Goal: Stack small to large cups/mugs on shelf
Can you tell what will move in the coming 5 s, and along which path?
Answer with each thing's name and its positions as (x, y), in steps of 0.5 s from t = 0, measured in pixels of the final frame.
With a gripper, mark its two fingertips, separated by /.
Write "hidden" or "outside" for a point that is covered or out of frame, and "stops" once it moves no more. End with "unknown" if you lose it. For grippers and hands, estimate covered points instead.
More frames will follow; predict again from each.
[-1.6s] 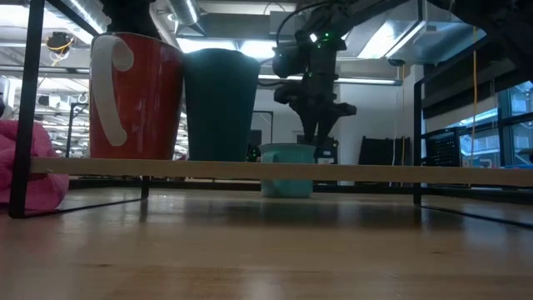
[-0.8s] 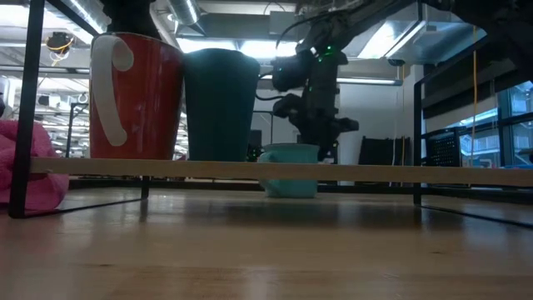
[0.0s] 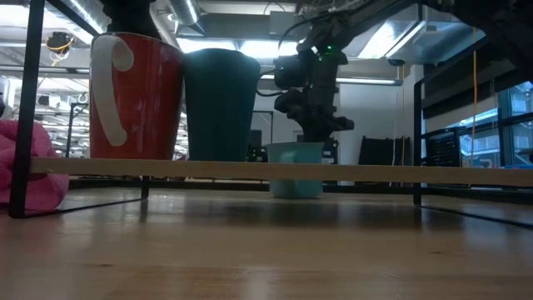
light teal mug: (296, 170) (297, 141) (299, 112) (300, 99) (301, 85) (305, 76) (311, 94) (315, 105) (321, 108) (326, 112) (332, 116)
robot's right gripper: (310, 154)/(312, 155) (312, 140)/(314, 141) (311, 104)/(312, 105) (310, 83)/(311, 85) (319, 64)/(321, 66) (324, 72)/(325, 73) (336, 86)/(338, 87) (327, 91)/(330, 93) (332, 90)/(339, 95) (343, 84)/(353, 91) (353, 77)/(358, 80)

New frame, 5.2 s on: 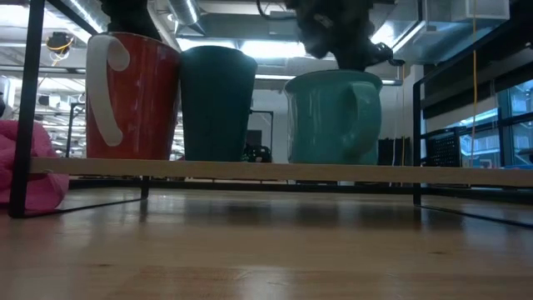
light teal mug: (334, 118) (331, 116) (326, 114) (319, 112) stops
robot's left gripper: (163, 53)/(163, 52) (163, 53)/(163, 52) (163, 53)/(163, 52) (163, 53)/(163, 52) (163, 53)/(163, 52) (163, 53)/(163, 52) (163, 50)/(163, 49) (133, 73)/(133, 72) (115, 97)/(115, 96) (98, 81)/(98, 79) (107, 98)/(107, 96)
robot's right gripper: (349, 90)/(350, 90) (354, 120)/(355, 120) (350, 122)/(350, 122) (339, 118)/(339, 119) (349, 117)/(349, 118) (358, 120)/(358, 120) (360, 126)/(361, 127) (352, 132)/(353, 132) (334, 123)/(335, 123) (335, 115)/(336, 115) (337, 115)/(337, 115)

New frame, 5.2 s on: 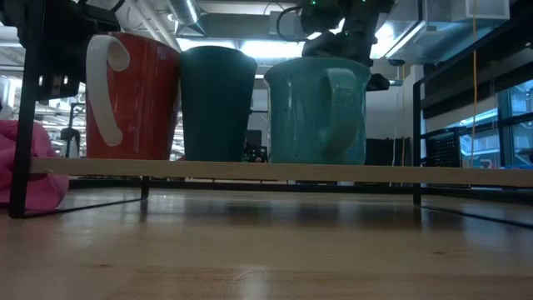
robot's left gripper: (110, 97)/(110, 95) (116, 97)/(117, 95) (120, 101)/(121, 99) (99, 102)/(99, 101) outside outside outside outside outside outside outside
robot's right gripper: (338, 115)/(338, 116) (338, 116)/(338, 116) (342, 117)/(343, 117) (344, 116)/(344, 116) (342, 115)/(342, 115) (337, 113)/(337, 113) (330, 110)/(330, 111) (335, 111)/(335, 111) (338, 112)/(339, 112) (343, 116)/(343, 116) (345, 127)/(345, 127)

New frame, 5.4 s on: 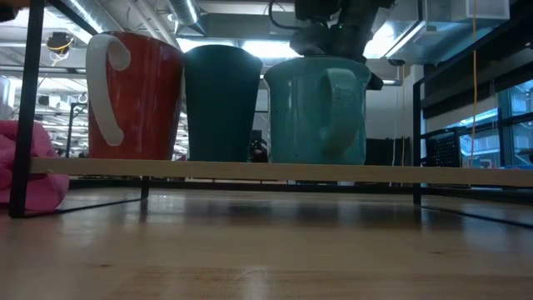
wooden cheese toy with string: (12, 1) (83, 3) (152, 1) (192, 14) hidden (250, 120) (247, 135) (247, 152) (251, 162) (252, 174) (252, 179)
robot's left gripper: (13, 0)/outside (106, 8)/(107, 6) (144, 7)/(145, 6) (196, 41)/(196, 40) (219, 98)/(220, 97) (241, 123)/(242, 122) (235, 151)/(235, 151) (233, 163)/(234, 162) (241, 169)/(242, 169) (243, 173)/(245, 172) (247, 165)/(250, 163)
robot's right gripper: (323, 113)/(323, 113) (296, 103)/(296, 103) (248, 37)/(248, 37) outside (287, 7)/(287, 8) (315, 56)/(315, 56) (332, 77)/(332, 77) stops

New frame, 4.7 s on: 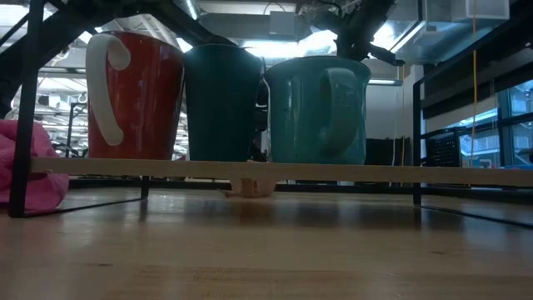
wooden cheese toy with string: (252, 179) (252, 179) (252, 179) (252, 179) (252, 179) (253, 179) (257, 179) (271, 176) hidden hidden hidden
robot's left gripper: (246, 172)/(249, 171) (248, 134)/(251, 132) (241, 39)/(242, 32) (187, 50)/(189, 42) (169, 44)/(171, 36) (165, 49)/(166, 43) (165, 50)/(167, 43) (164, 51)/(166, 45) (164, 51)/(166, 45) (170, 58)/(173, 54) (178, 77)/(181, 73)
robot's right gripper: (334, 78)/(334, 78) (334, 79)/(335, 79) (311, 93)/(315, 95) (283, 118)/(298, 126) (265, 145)/(281, 153) (263, 161)/(278, 168) (270, 173)/(284, 178) (283, 179)/(288, 180) (291, 167)/(295, 168) (316, 134)/(320, 135) (347, 107)/(351, 107)

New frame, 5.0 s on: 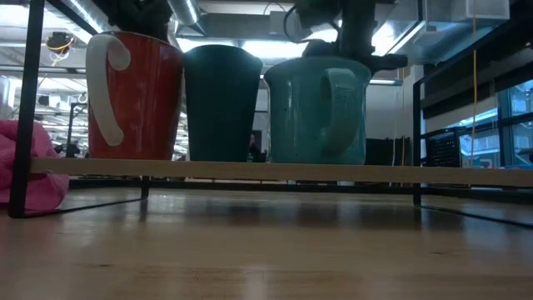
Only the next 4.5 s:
light teal mug: (317, 111) (317, 111) (317, 111) (317, 111) (323, 111) (331, 111) (336, 111) stops
red mug with white handle: (134, 95) (134, 95) (134, 95) (134, 95) (140, 95) (147, 95) (152, 95) stops
dark green cup: (222, 102) (222, 102) (222, 102) (222, 102) (228, 102) (235, 102) (240, 102) stops
wooden cheese toy with string: hidden (360, 79) (383, 66) (407, 53) (423, 64) (436, 83) (447, 97) (449, 107) (448, 116) (451, 125)
wooden shelf with black metal frame: (275, 167) (275, 167) (275, 167) (275, 167) (280, 167) (287, 167) (291, 167) stops
robot's left gripper: (178, 77)/(181, 73) (183, 81)/(185, 78) (184, 80)/(185, 76) (185, 84)/(187, 80) stops
robot's right gripper: (347, 107)/(351, 107) (371, 94)/(377, 94) (397, 83)/(403, 82) (428, 67)/(436, 66) (474, 59)/(484, 58) (483, 91)/(493, 90) (467, 106)/(479, 104) (466, 106)/(481, 104) (464, 106)/(478, 104) (453, 108)/(480, 104)

